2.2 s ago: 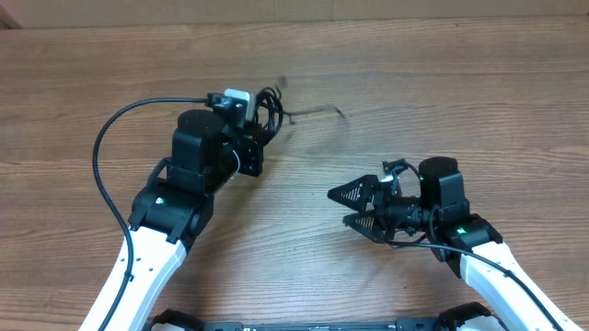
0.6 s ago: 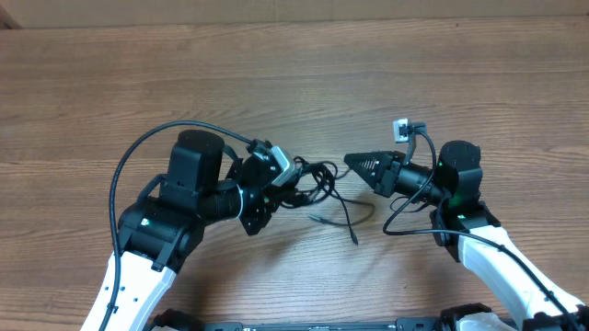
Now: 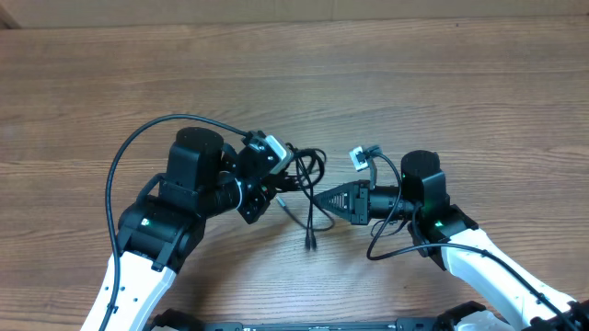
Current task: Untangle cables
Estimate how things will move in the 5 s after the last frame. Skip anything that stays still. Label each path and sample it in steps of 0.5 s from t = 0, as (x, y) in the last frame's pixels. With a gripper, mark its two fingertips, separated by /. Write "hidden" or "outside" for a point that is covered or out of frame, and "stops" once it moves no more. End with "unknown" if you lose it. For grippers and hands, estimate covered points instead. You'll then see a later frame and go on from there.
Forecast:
tangled black cables: (305, 180) (307, 180) (312, 181) (320, 185) (320, 190) (319, 196) (319, 198) (318, 197) (316, 196) stops
robot's left gripper: (283, 172)/(283, 172) (285, 170)/(286, 170) (288, 171)/(288, 171) (298, 182)/(299, 183) (296, 195)/(296, 195) (296, 195)/(296, 195) (297, 194)/(297, 194) (296, 194)/(296, 195) (298, 197)/(299, 198) (299, 205)/(300, 205) (303, 205)/(303, 205)
robot's right gripper: (315, 199)/(315, 199) (305, 212)/(305, 212) (327, 188)/(328, 188) (346, 182)/(351, 173) (345, 180)/(356, 162) (366, 153)/(404, 138) (332, 198)/(374, 169) (322, 176)/(369, 151) (316, 168)/(362, 144) (311, 173)/(351, 144) (310, 173)/(332, 152)

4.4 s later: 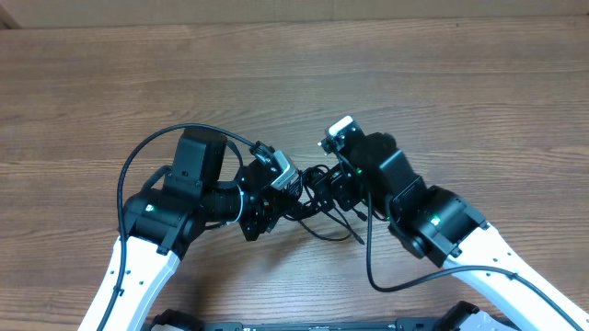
tangled black cables: (315, 197) (312, 197) (312, 195) (325, 191) (340, 187) (343, 186) (344, 185) (335, 178) (295, 151) (284, 155) (297, 178)
robot's left gripper: (299, 205)/(299, 205) (302, 206)/(302, 206) (302, 204)/(302, 204) (282, 182)/(294, 196) (282, 147)/(313, 184) (308, 150)/(325, 175) (327, 150)/(332, 156) (313, 143)/(313, 144) (278, 126)/(279, 126) (272, 119)/(272, 119) (289, 148)/(289, 148)
robot's right gripper: (311, 173)/(352, 144) (310, 176)/(341, 149) (310, 170)/(310, 170) (331, 165)/(331, 165) (352, 175)/(352, 175) (354, 176)/(354, 176) (354, 177)/(354, 177) (352, 178)/(352, 178) (347, 179)/(348, 179) (354, 181)/(359, 179) (322, 176)/(351, 154)

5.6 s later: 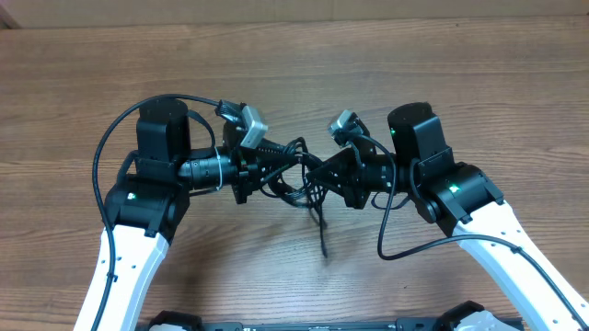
tangled black cables: (299, 181) (305, 187) (311, 190) (314, 192) (316, 194) (318, 197) (321, 197) (323, 197) (327, 196) (268, 151) (281, 143)
robot's left gripper: (294, 154)/(296, 159) (282, 121)/(297, 143) (287, 129)/(309, 152) (293, 135)/(310, 154) (272, 123)/(289, 140) (278, 131)/(297, 153) (293, 144)/(306, 163) (290, 139)/(304, 159) (303, 155)/(303, 156) (211, 110)/(211, 110) (229, 99)/(229, 99)
robot's right gripper: (312, 174)/(312, 174) (319, 181)/(319, 181) (320, 181)/(320, 181) (321, 183)/(321, 183) (323, 182)/(323, 182) (323, 182)/(323, 182) (325, 182)/(325, 182) (326, 184)/(326, 183) (326, 185)/(326, 185) (329, 198)/(329, 198) (360, 179)/(379, 181)

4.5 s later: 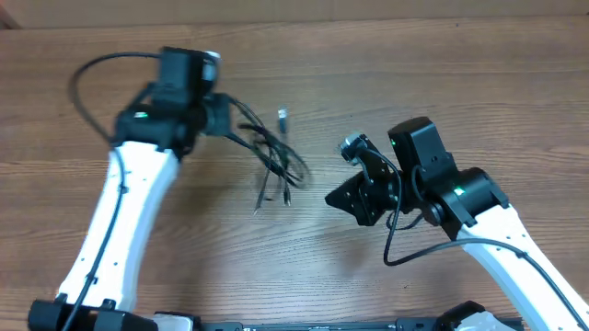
tangled black cables: (268, 151) (281, 143) (294, 135) (313, 133) (286, 146) (267, 142) (264, 144) (256, 168) (267, 181) (273, 202) (275, 208)
robot's left gripper: (211, 110)/(211, 110) (229, 99)/(229, 99) (274, 107)/(274, 107) (309, 104)/(309, 105) (271, 91)/(271, 91) (255, 90)/(256, 91) (245, 85)/(245, 85) (244, 109)/(245, 109) (252, 128)/(252, 128) (278, 151)/(278, 151) (270, 158)/(271, 158)
robot's right gripper: (329, 198)/(329, 198) (360, 179)/(379, 181) (320, 152)/(354, 156) (294, 124)/(325, 142) (369, 131)/(394, 166) (350, 162)/(386, 182) (319, 187)/(355, 199) (323, 188)/(360, 200) (323, 188)/(361, 200) (322, 185)/(359, 197) (308, 171)/(341, 191)

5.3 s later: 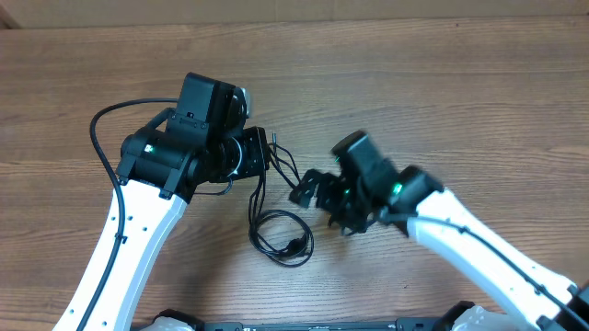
tangled black cables: (276, 211) (274, 201) (273, 191) (277, 170) (252, 167) (228, 165) (237, 165) (258, 173) (280, 180) (284, 162) (284, 157)
robot's left gripper: (267, 156)/(267, 156) (244, 145)/(244, 144) (240, 143)/(240, 143) (254, 142)/(255, 142) (240, 109)/(240, 109) (201, 111)/(201, 111) (204, 116)/(204, 116) (250, 132)/(250, 132) (268, 127)/(269, 127) (274, 102)/(274, 102) (267, 110)/(268, 110)
robot's right gripper: (293, 199)/(332, 216) (266, 234)/(313, 230) (255, 239)/(290, 214) (263, 216)/(286, 205) (320, 194)/(344, 194) (383, 180)/(404, 188) (400, 178)/(418, 192) (375, 174)/(392, 187) (390, 173)/(413, 190) (332, 187)/(363, 213) (302, 179)/(325, 215)

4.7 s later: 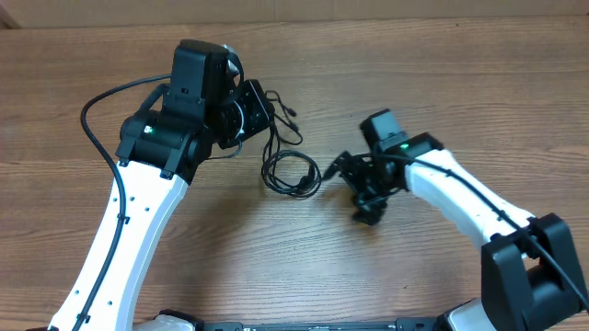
tangled black cables: (285, 154) (283, 158) (284, 161) (284, 162) (282, 164) (281, 166) (290, 161) (308, 149) (305, 152) (298, 162) (296, 178)
robot's left gripper: (271, 108)/(271, 108) (266, 114)/(266, 114) (265, 117)/(265, 117) (265, 117)/(265, 117) (264, 119)/(264, 118) (245, 137)/(246, 137) (236, 150)/(236, 150) (223, 166)/(223, 166) (219, 188)/(219, 188) (204, 193)/(205, 193) (184, 194)/(184, 194)
robot's right gripper: (322, 182)/(351, 215) (296, 180)/(315, 215) (292, 177)/(305, 207) (297, 187)/(304, 205) (301, 196)/(301, 196) (300, 187)/(300, 187) (318, 165)/(318, 165) (338, 147)/(338, 147) (340, 146)/(340, 146) (349, 152)/(349, 152) (382, 155)/(382, 155)

